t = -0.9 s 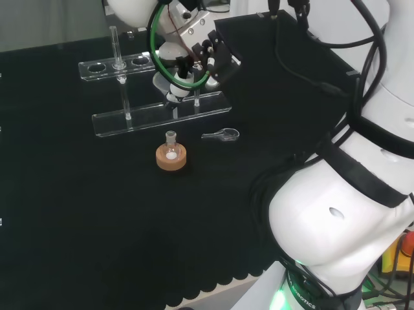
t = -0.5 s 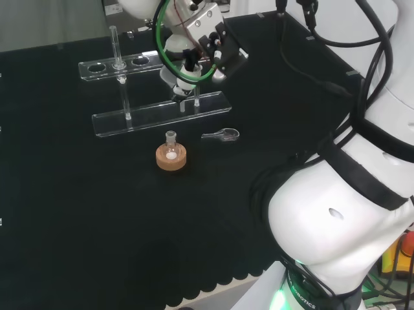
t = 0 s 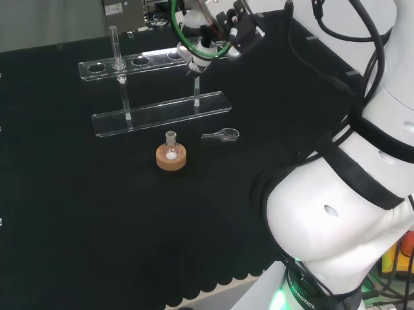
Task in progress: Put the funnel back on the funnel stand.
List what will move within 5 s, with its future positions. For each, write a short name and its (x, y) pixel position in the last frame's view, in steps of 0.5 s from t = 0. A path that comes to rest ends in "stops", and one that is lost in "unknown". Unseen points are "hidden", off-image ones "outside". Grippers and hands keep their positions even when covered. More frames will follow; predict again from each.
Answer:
translucent plastic funnel: (195, 58) (206, 37) (214, 23) (219, 16) (220, 17) (220, 17) (219, 17) (220, 22) (220, 27) (220, 34) (217, 42)
robot's hand: (190, 58) (202, 34) (210, 15) (215, 14) (217, 16) (214, 15) (214, 16) (215, 20) (215, 28) (216, 33) (216, 37)

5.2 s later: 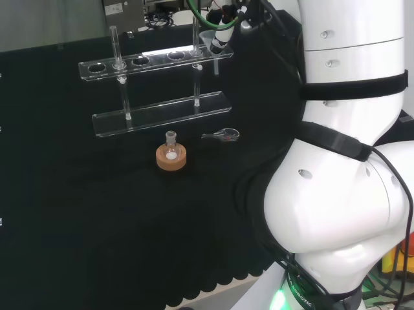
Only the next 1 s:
robot's hand: (221, 35) (212, 32) (220, 15)

